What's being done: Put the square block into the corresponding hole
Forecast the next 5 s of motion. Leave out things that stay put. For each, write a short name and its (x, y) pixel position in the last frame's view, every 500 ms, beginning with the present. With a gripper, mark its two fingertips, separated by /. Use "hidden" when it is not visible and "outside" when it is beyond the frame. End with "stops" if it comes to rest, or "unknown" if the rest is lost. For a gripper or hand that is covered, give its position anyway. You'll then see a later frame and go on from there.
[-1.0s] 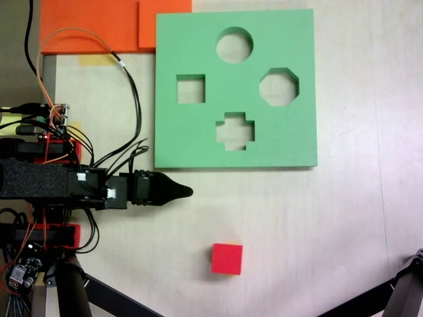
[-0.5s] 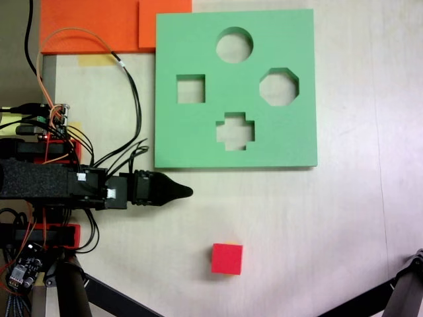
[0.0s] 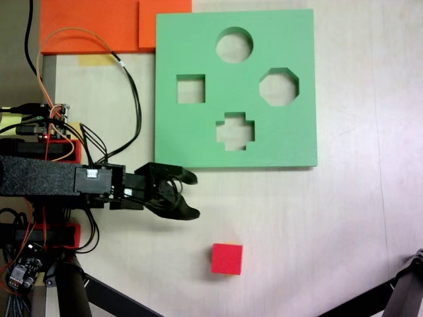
red square block: (227, 258) (227, 258) (227, 258) (227, 258) (217, 223) (204, 179) (192, 135) (190, 114) (190, 99) (190, 85) (190, 85)
gripper: (203, 214)/(200, 191) (207, 270)/(213, 233) (212, 285)/(214, 248) (217, 286)/(218, 250) (226, 277)/(226, 251) (221, 264)/(220, 239) (191, 152)/(185, 129) (176, 133)/(175, 109) (183, 105)/(182, 82) (184, 103)/(184, 80) (195, 120)/(188, 82)

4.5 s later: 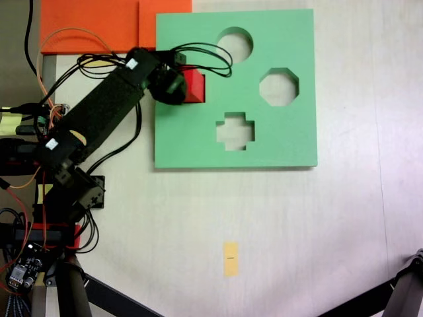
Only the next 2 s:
gripper: (184, 103)/(184, 80) (195, 120)/(188, 82) (202, 113)/(180, 113) (210, 188)/(190, 191) (193, 185)/(176, 190)

